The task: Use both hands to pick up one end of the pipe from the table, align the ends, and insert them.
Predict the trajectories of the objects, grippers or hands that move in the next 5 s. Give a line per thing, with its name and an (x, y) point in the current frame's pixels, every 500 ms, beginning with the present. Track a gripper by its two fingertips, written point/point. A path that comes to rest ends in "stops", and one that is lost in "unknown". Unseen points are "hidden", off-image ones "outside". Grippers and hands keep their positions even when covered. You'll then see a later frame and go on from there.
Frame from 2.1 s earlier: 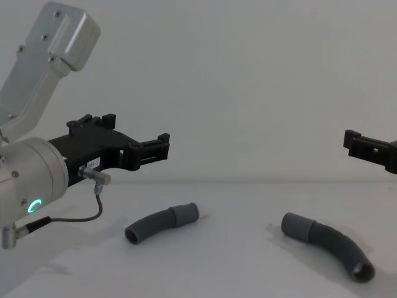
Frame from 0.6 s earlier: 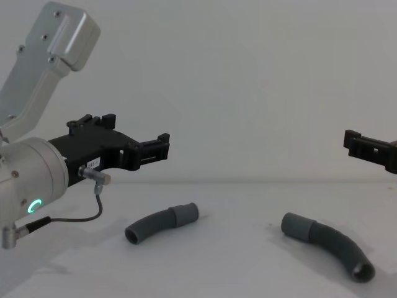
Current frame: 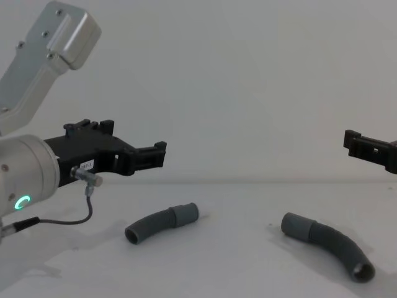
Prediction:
robot's left gripper: (115, 124)/(165, 146) (123, 144)/(165, 173) (137, 159)/(170, 189) (150, 168)/(181, 197) (160, 180)/(190, 207) (167, 188)/(197, 214) (169, 199)/(200, 225) (170, 205)/(200, 229) (171, 208)/(198, 229) (172, 210)/(196, 229) (173, 211)/(194, 228)

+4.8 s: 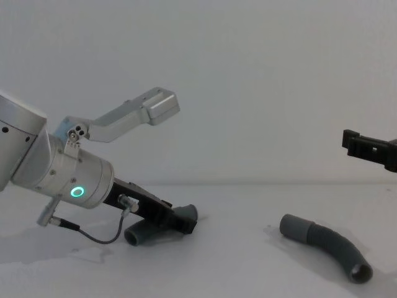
robot's right gripper: (349, 139)/outside (342, 149)/(392, 140) (342, 169)/(385, 160) (344, 189)/(376, 173) (340, 202)/(370, 182) (330, 214)/(358, 192) (321, 228)/(350, 205) (316, 239)/(346, 216) (315, 246)/(346, 224) (314, 250)/(346, 230) (310, 256)/(343, 237)

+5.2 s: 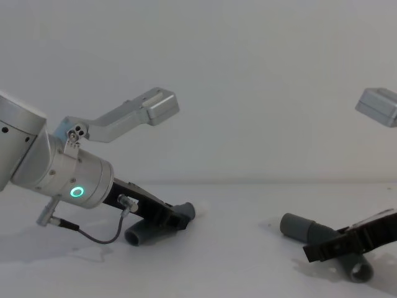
gray hose with white connector: (165, 222) (165, 222) (165, 222) (166, 222) (175, 206) (182, 180) (183, 170) (183, 174) (186, 178) (190, 182) (194, 185)
gray hose with wide cuff: (328, 242) (322, 245) (324, 248) (324, 246) (323, 210) (334, 193) (355, 191) (366, 188) (357, 190) (345, 194) (335, 197)
robot's left gripper: (177, 215)/(189, 224) (177, 215)/(189, 224) (177, 215)/(189, 224) (178, 215)/(189, 224) (187, 199)/(199, 209) (198, 169)/(209, 181) (201, 161)/(209, 173) (204, 166)/(209, 180) (212, 171)/(216, 186) (215, 176)/(218, 192) (218, 179)/(220, 194)
robot's right gripper: (310, 256)/(340, 239) (317, 253)/(332, 244) (320, 251)/(330, 245) (320, 250)/(329, 244) (319, 216)/(328, 211) (326, 193)/(334, 186) (354, 200)/(359, 191) (368, 195)/(371, 184) (356, 199)/(358, 187) (337, 204)/(339, 192) (330, 203)/(332, 192)

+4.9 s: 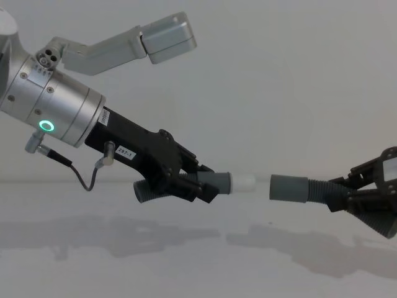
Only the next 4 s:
gray hose with white connector: (193, 185) (198, 187) (202, 188) (203, 187) (202, 185) (199, 183) (200, 183) (202, 183) (204, 183)
gray hose with wide cuff: (335, 197) (333, 197) (331, 196) (328, 194) (325, 192) (321, 191) (319, 190) stops
robot's left gripper: (217, 179)/(219, 194) (221, 180)/(223, 195) (225, 181)/(228, 196) (227, 181)/(230, 196) (226, 178)/(228, 194) (222, 176)/(224, 191) (223, 177)/(225, 192) (228, 176)/(229, 191) (229, 176)/(230, 192)
robot's right gripper: (331, 204)/(333, 192) (327, 203)/(329, 192) (325, 203)/(327, 192) (320, 199)/(323, 188) (315, 198)/(318, 188) (312, 197)/(315, 187) (310, 196)/(313, 186) (308, 195)/(310, 185) (306, 196)/(309, 186)

